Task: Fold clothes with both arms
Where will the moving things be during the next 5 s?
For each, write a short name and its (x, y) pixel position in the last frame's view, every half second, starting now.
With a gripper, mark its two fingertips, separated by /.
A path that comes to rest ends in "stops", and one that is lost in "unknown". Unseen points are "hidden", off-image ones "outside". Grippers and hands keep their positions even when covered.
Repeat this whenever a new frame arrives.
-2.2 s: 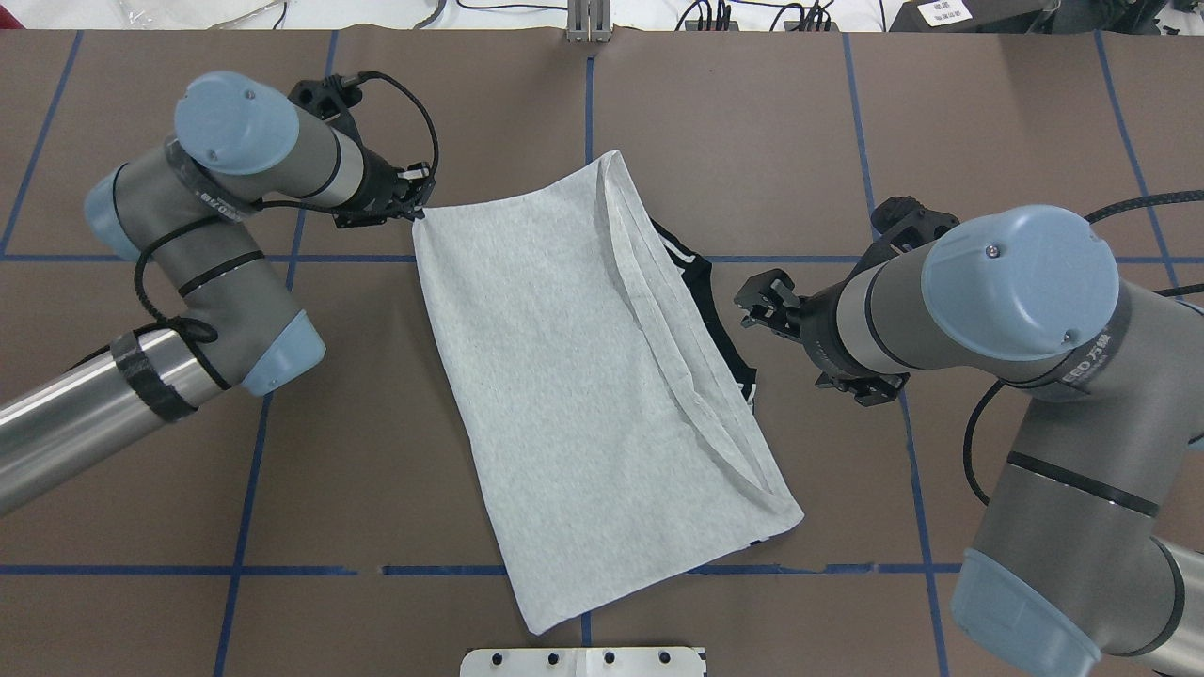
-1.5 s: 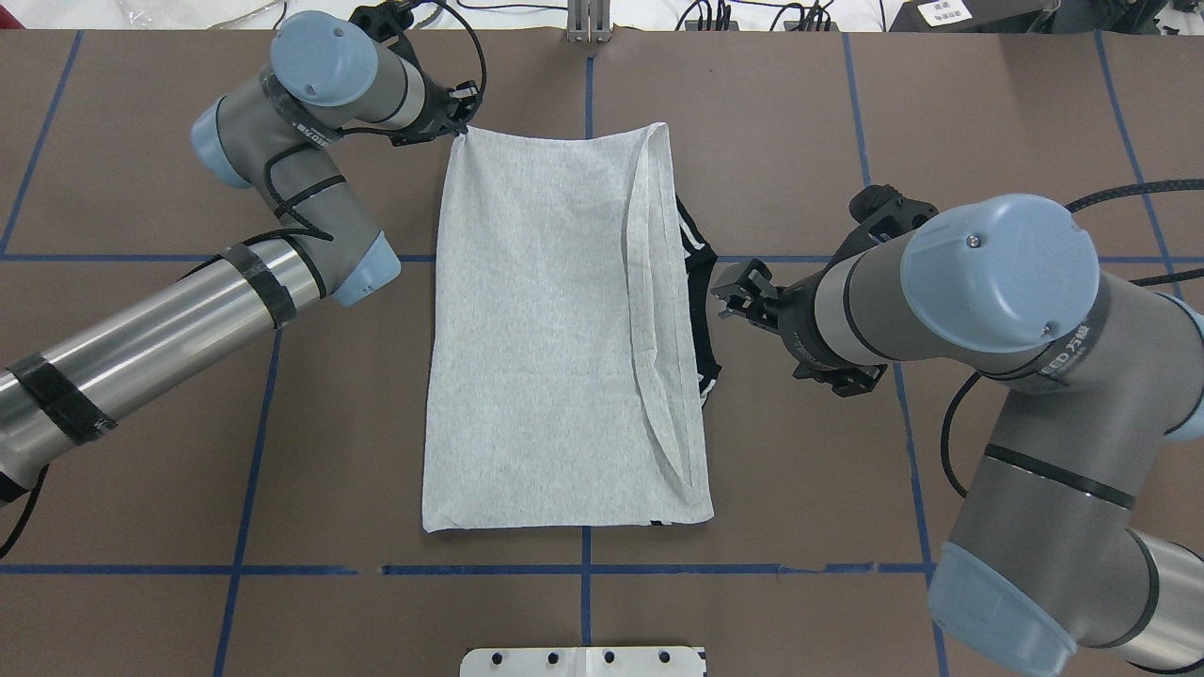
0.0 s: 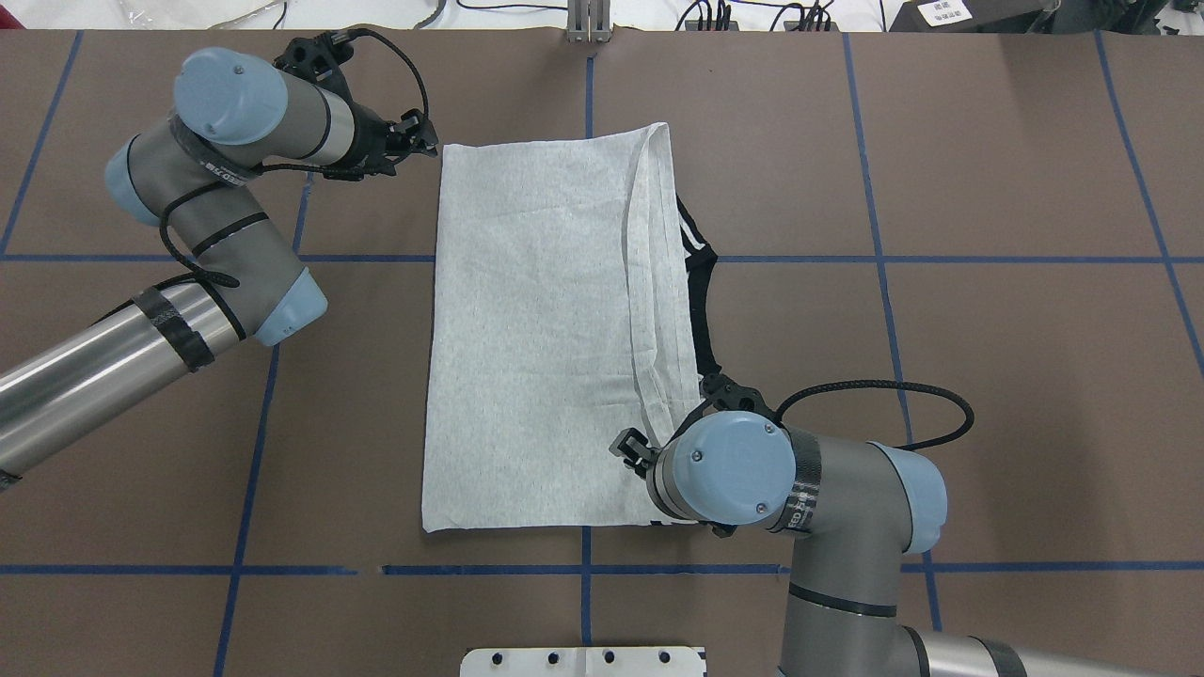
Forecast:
robot's left gripper: (397, 167)/(434, 151) (393, 169)/(432, 152) (394, 166)/(432, 149) (395, 164)/(434, 147) (391, 165)/(429, 148) (391, 205)/(427, 180) (397, 338)/(432, 306) (427, 484)/(463, 449) (426, 529)/(463, 495) (419, 543)/(455, 511) (427, 539)/(450, 519)
robot's right gripper: (634, 463)/(693, 509) (637, 471)/(696, 516) (643, 480)/(688, 516) (654, 489)/(676, 508) (659, 482)/(662, 486) (653, 479)/(656, 483) (653, 496)/(656, 500) stops

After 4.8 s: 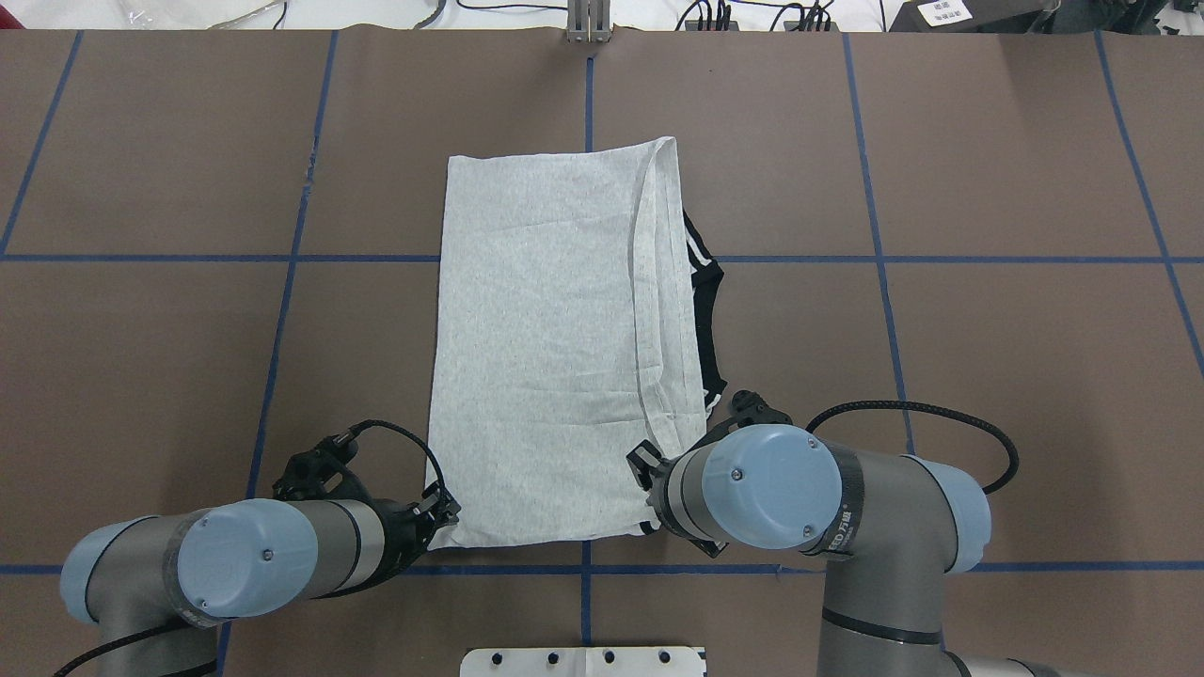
grey shirt with black stripes: (570, 348) (570, 351) (583, 381) (591, 388) (590, 347) (589, 320) (590, 310) stops
robot's left gripper: (422, 542)/(452, 515) (438, 533)/(441, 531) (455, 541)/(456, 540) (462, 531)/(464, 530) (454, 398)/(455, 397) (458, 307)/(460, 306) (466, 263)/(467, 262) (461, 245)/(463, 244) (424, 237)/(460, 216) (345, 178)/(405, 158) (248, 171)/(311, 165)
robot's right gripper: (655, 500)/(659, 504) (655, 499)/(659, 503) (677, 532)/(680, 536) (691, 523)/(695, 528) (681, 381)/(684, 386) (667, 304)/(670, 308) (659, 270)/(661, 274) (653, 246)/(656, 250) (655, 202)/(686, 232) (758, 129)/(815, 168) (924, 108)/(988, 135)

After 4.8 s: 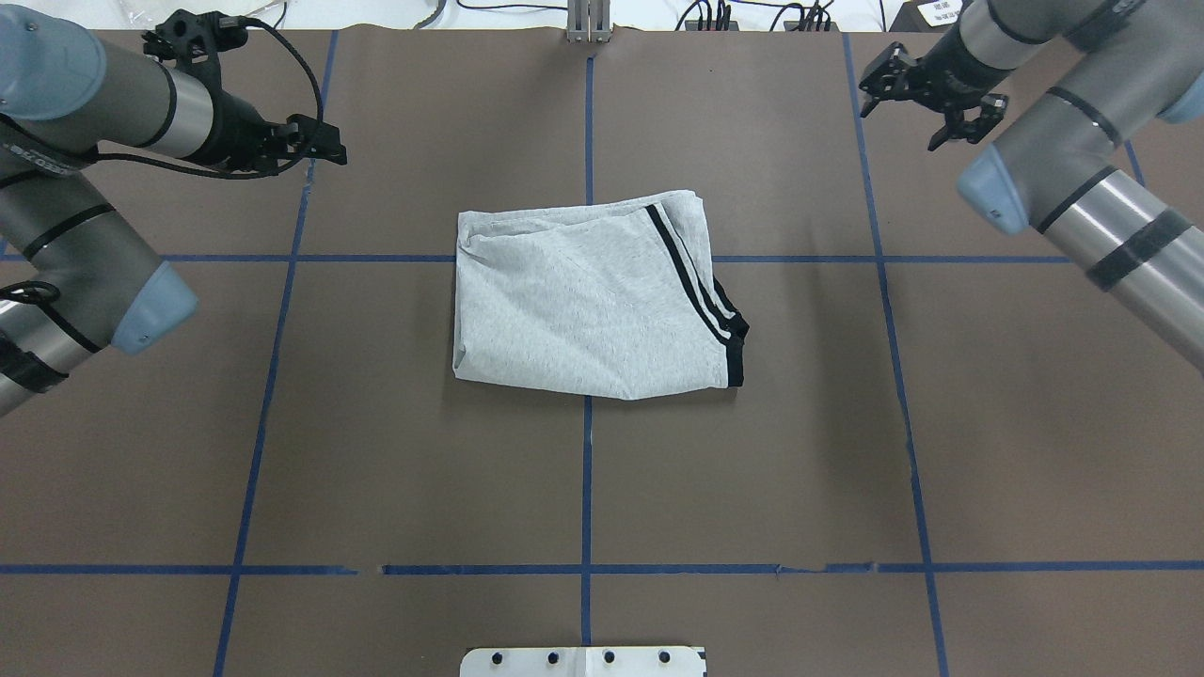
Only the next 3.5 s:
robot's left gripper: (280, 168)/(342, 159) (133, 172)/(196, 181) outside outside outside stops
robot's right gripper: (871, 114)/(933, 144) (1055, 116)/(1123, 134) outside outside outside outside outside outside

